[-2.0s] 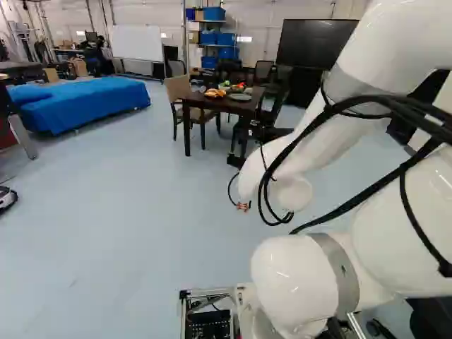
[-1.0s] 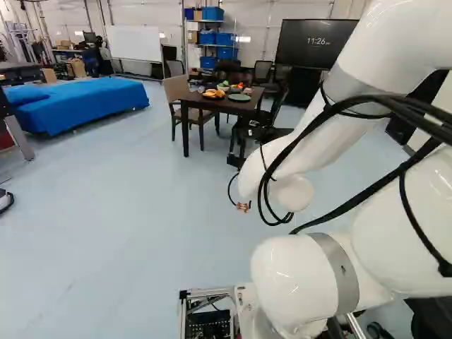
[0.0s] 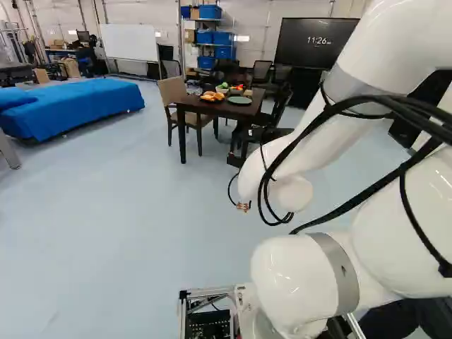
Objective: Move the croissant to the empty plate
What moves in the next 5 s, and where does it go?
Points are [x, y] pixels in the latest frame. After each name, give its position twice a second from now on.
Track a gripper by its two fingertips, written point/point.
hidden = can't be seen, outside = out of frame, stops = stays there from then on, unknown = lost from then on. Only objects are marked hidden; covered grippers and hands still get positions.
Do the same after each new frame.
golden croissant: [218, 96] [219, 99] [221, 101] [222, 104] [223, 107] [224, 110] [225, 114] [226, 119] [227, 123] [228, 127] [229, 131]

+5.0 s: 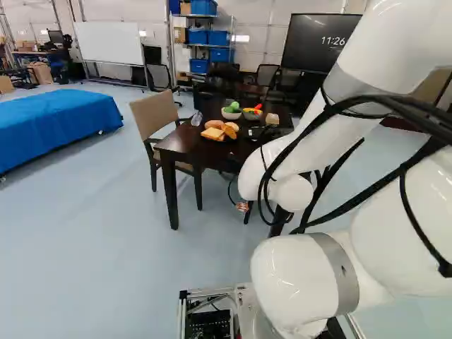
robot's right gripper: [233, 156]/[264, 155] [233, 156]/[264, 155] [233, 156]/[264, 155] [233, 156]/[264, 155] [233, 156]/[264, 155] [232, 144]/[262, 144] [231, 131]/[260, 132] [230, 124]/[257, 125] [228, 121]/[254, 121] [225, 122]/[250, 122] [224, 128]/[248, 128]

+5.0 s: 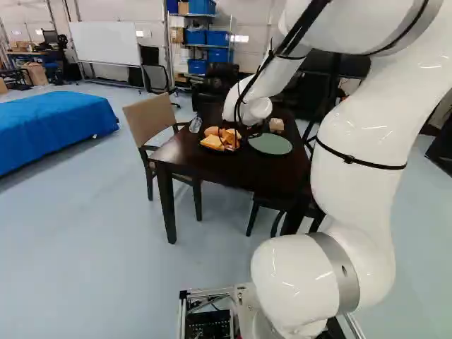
robot's right gripper: [224, 128]/[248, 128] [223, 128]/[247, 128] [223, 129]/[248, 129] [224, 129]/[248, 129] [224, 131]/[249, 131] [224, 136]/[249, 136] stops

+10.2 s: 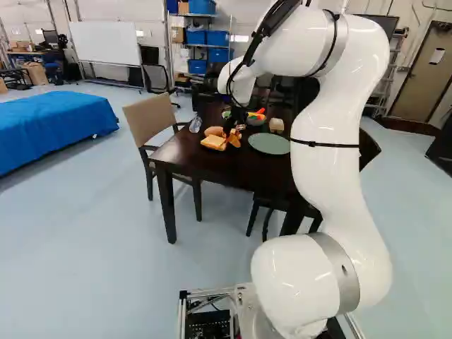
golden croissant: [232, 139] [232, 139] [232, 138] [233, 133] [240, 128] [247, 122] [254, 118] [262, 118] [269, 118] [272, 121] [271, 126]
robot's right gripper: [227, 140]/[237, 137] [228, 140]/[236, 137] [228, 140]/[236, 137] [229, 134]/[237, 131] [230, 128]/[239, 125] [239, 120]/[248, 117] [248, 117]/[257, 115] [257, 117]/[266, 115] [266, 117]/[275, 115] [267, 120]/[275, 118] [265, 126]/[274, 125]

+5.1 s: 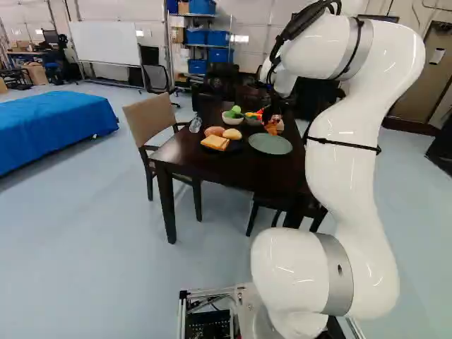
golden croissant: [270, 127] [270, 133] [270, 136] [266, 138] stops
robot's right gripper: [265, 128]/[274, 126] [265, 134]/[273, 133] [265, 136]/[273, 134] [261, 135]/[277, 133] [259, 135]/[280, 131] [260, 132]/[282, 129] [264, 131]/[288, 127] [267, 135]/[292, 131] [271, 140]/[297, 136] [275, 145]/[303, 141] [279, 151]/[310, 147]

